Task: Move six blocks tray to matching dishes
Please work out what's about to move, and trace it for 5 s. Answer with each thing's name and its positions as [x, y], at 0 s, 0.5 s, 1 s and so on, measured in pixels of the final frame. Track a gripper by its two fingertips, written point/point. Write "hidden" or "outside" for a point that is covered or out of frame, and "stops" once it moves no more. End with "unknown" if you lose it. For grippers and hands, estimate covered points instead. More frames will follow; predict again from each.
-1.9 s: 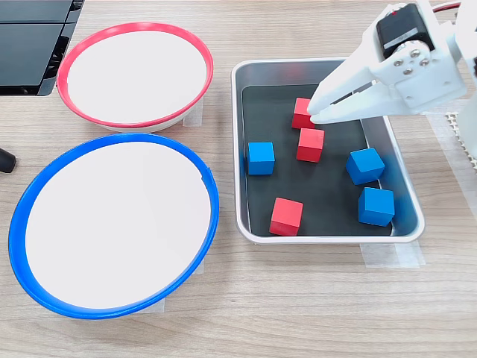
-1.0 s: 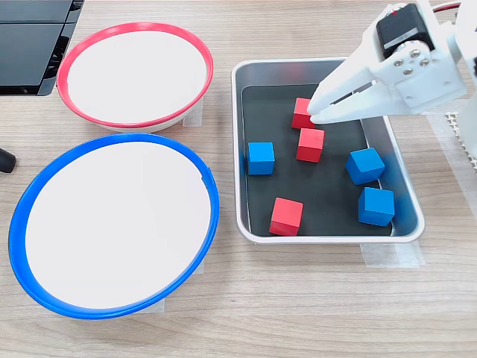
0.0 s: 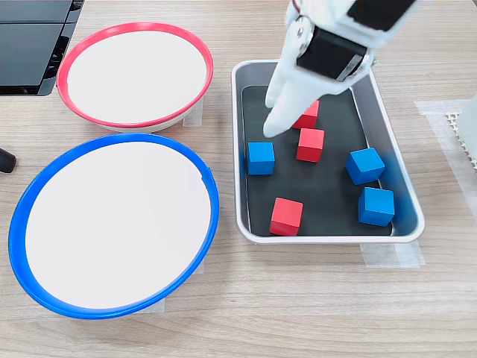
blue block: [261, 158] [261, 158] [190, 176] [147, 198] [121, 222] [101, 241] stops
red block: [310, 145] [310, 145] [310, 145] [310, 145] [310, 145] [310, 145] [308, 142] [212, 77] [144, 84] [127, 100] [124, 104]
gripper: [267, 110]/[266, 127] [257, 145]/[262, 173] [272, 147]/[270, 159] [135, 186]/[114, 202] [290, 99]/[290, 100] [319, 121]/[312, 140] [308, 138]/[307, 151] [223, 75]/[216, 81] [155, 59]/[140, 64] [289, 41]/[289, 41] [327, 98]/[289, 95]

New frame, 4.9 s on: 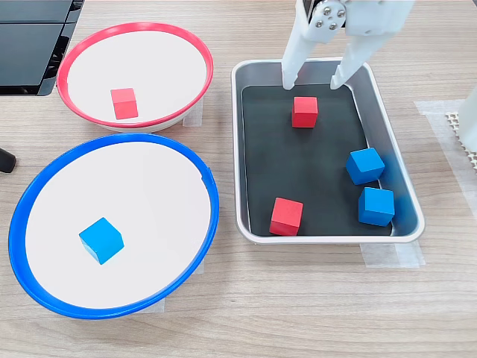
red block: [305, 112] [301, 104] [235, 85] [144, 70] [151, 80] stops
red block: [286, 217] [286, 217] [286, 217] [286, 217] [286, 217] [286, 217] [277, 208] [230, 166] [183, 123] [154, 97] [154, 97]
gripper: [327, 91]/[291, 90] [315, 119]/[291, 118] [249, 65]/[235, 63] [162, 81]/[134, 73] [284, 86]/[281, 86] [318, 185]/[277, 182] [304, 226]/[274, 224] [274, 106]/[261, 106] [160, 60]/[134, 53] [297, 75]/[297, 75] [349, 121]/[360, 148]

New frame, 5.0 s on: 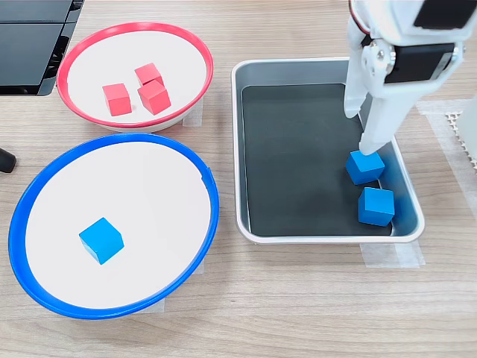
blue block: [364, 166] [359, 164] [320, 163] [173, 175] [146, 206] [140, 212] [140, 212] [140, 212] [140, 212] [140, 207] [141, 199]
blue block: [376, 207] [376, 207] [376, 207] [376, 207] [376, 207] [376, 207] [375, 204] [367, 184] [243, 172] [106, 214] [143, 234]
gripper: [349, 121]/[360, 148] [360, 148]/[375, 171] [356, 154]/[362, 163] [151, 192]/[144, 203] [158, 196]/[151, 206] [372, 139]/[371, 165] [386, 188]/[380, 215] [375, 182]/[375, 197] [246, 143]/[241, 154] [107, 210]/[82, 222] [207, 54]/[207, 54]

